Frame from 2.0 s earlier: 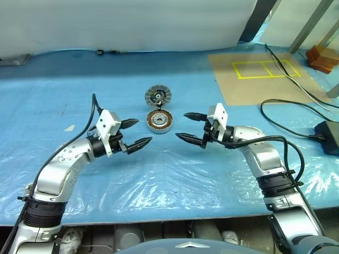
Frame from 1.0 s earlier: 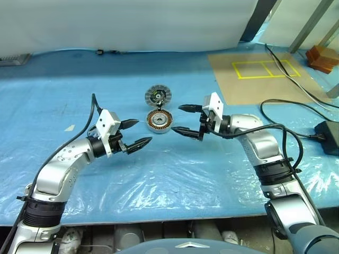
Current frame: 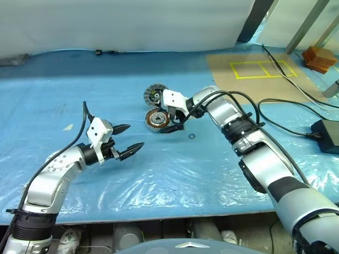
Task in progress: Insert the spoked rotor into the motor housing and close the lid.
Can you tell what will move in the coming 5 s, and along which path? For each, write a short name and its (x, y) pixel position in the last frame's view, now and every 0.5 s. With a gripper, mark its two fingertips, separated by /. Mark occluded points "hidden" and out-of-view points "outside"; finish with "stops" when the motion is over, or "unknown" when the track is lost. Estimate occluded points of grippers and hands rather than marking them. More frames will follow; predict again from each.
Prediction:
motor housing with copper coils: (157, 120) (157, 120) (157, 120) (155, 121) (157, 132) (158, 143) stops
round grey motor lid: (156, 95) (156, 95) (156, 95) (154, 97) (157, 106) (159, 115) (155, 118) stops
left gripper: (131, 125)/(144, 143) (131, 126)/(146, 143) (133, 125)/(148, 143) (137, 124)/(151, 142) (133, 126)/(147, 145) (129, 129)/(143, 148) (130, 132)/(144, 151) (131, 130)/(145, 149) (136, 130)/(149, 151) stops
right gripper: (158, 107)/(158, 132) (158, 110)/(158, 134) (158, 115)/(159, 138) (157, 119)/(159, 132) (157, 129)/(158, 143) (157, 139)/(158, 153) (156, 139)/(156, 161) (158, 130)/(157, 145) (186, 117)/(178, 126) (195, 121)/(186, 130) (195, 128)/(186, 137)

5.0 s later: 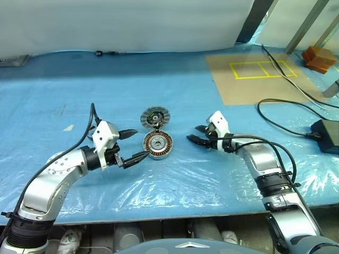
small metal bearing ring: (192, 137) (193, 136) (193, 134) (194, 133) (184, 135) (172, 137) (160, 140) (159, 143) stops
left gripper: (138, 131)/(150, 151) (138, 130)/(151, 151) (138, 130)/(151, 150) (138, 129)/(151, 150) (138, 132)/(150, 153) (137, 136)/(149, 158) (137, 140)/(148, 162) (137, 139)/(148, 162) (137, 139)/(149, 161) stops
right gripper: (195, 128)/(186, 137) (195, 129)/(188, 136) (195, 130)/(190, 136) (195, 132)/(192, 136) (186, 133)/(183, 138) (173, 135)/(172, 140) (161, 137)/(161, 143) (160, 139)/(160, 146) (159, 138)/(159, 145) (158, 138)/(158, 144) (158, 135)/(158, 146)

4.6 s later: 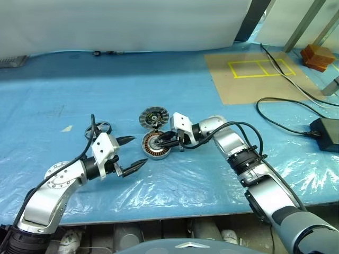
right gripper: (158, 138)/(158, 144) (158, 134)/(158, 147) (157, 133)/(157, 147) (153, 137)/(153, 140) (152, 137)/(153, 140) (152, 138)/(152, 141) (151, 137)/(151, 140) (150, 132)/(150, 135) (151, 133)/(151, 135) (152, 135)/(152, 138) (153, 138)/(153, 140)

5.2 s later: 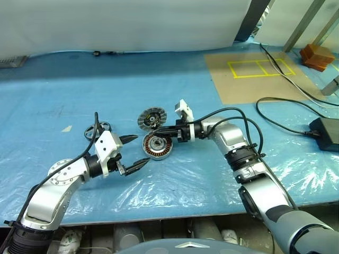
spoked rotor: (99, 131) (99, 131) (99, 131) (99, 131) (99, 131) (99, 131) (100, 131) (103, 130) (105, 130) (106, 131) (106, 134)
left gripper: (138, 136)/(150, 158) (138, 136)/(150, 158) (138, 137)/(150, 158) (138, 137)/(150, 158) (126, 132)/(140, 152) (103, 115)/(117, 133) (97, 111)/(104, 130) (101, 113)/(104, 131) (102, 119)/(105, 133) (107, 123)/(108, 135) (106, 126)/(107, 137)
right gripper: (153, 131)/(153, 133) (152, 138)/(152, 140) (153, 143)/(153, 146) (152, 137)/(152, 139) (154, 129)/(154, 132) (167, 128)/(167, 131) (176, 130)/(176, 133) (178, 133)/(178, 136) (179, 134)/(179, 136) (180, 135)/(180, 137) (181, 136)/(181, 138)

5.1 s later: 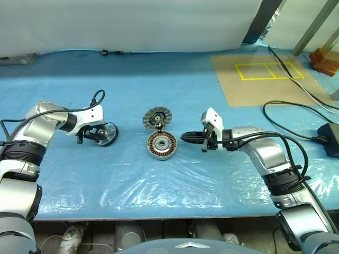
spoked rotor: (106, 134) (110, 142) (133, 141) (151, 139) (158, 139) (162, 139) (164, 140) stops
left gripper: (105, 126)/(107, 138) (108, 135)/(109, 144) (130, 135)/(133, 144) (148, 133)/(150, 142) (156, 132)/(157, 142) (159, 133)/(162, 142) (162, 134)/(164, 144) (160, 133)/(162, 145) (157, 130)/(161, 151) (155, 125)/(158, 145) (140, 118)/(149, 134)
right gripper: (181, 136)/(181, 138) (181, 134)/(181, 137) (187, 126)/(186, 129) (189, 139)/(189, 142) (185, 147)/(185, 149) (185, 145)/(185, 147) (187, 143)/(186, 146) (188, 141)/(187, 144) (186, 138)/(186, 141) (180, 135)/(179, 138) (168, 137)/(168, 140)

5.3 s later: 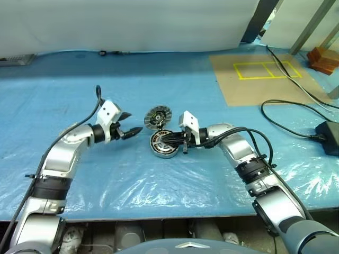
round grey motor lid: (158, 117) (161, 117) (165, 126) (169, 139) (169, 140) (168, 141) (165, 141) (163, 142) (160, 141) stops
left gripper: (132, 114)/(143, 128) (153, 100)/(160, 107) (168, 113)/(170, 116) (175, 140)/(177, 143) (177, 140)/(177, 142) (159, 135)/(159, 137) (145, 139)/(146, 141) (143, 146)/(143, 148) (143, 150)/(144, 152) stops
right gripper: (161, 138)/(162, 141) (177, 136)/(177, 138) (189, 137)/(188, 139) (191, 135)/(190, 137) (187, 133)/(186, 135) (179, 124)/(175, 134) (170, 123)/(166, 143) (166, 130)/(163, 152) (165, 132)/(164, 149) (167, 132)/(166, 144) (169, 131)/(168, 139)

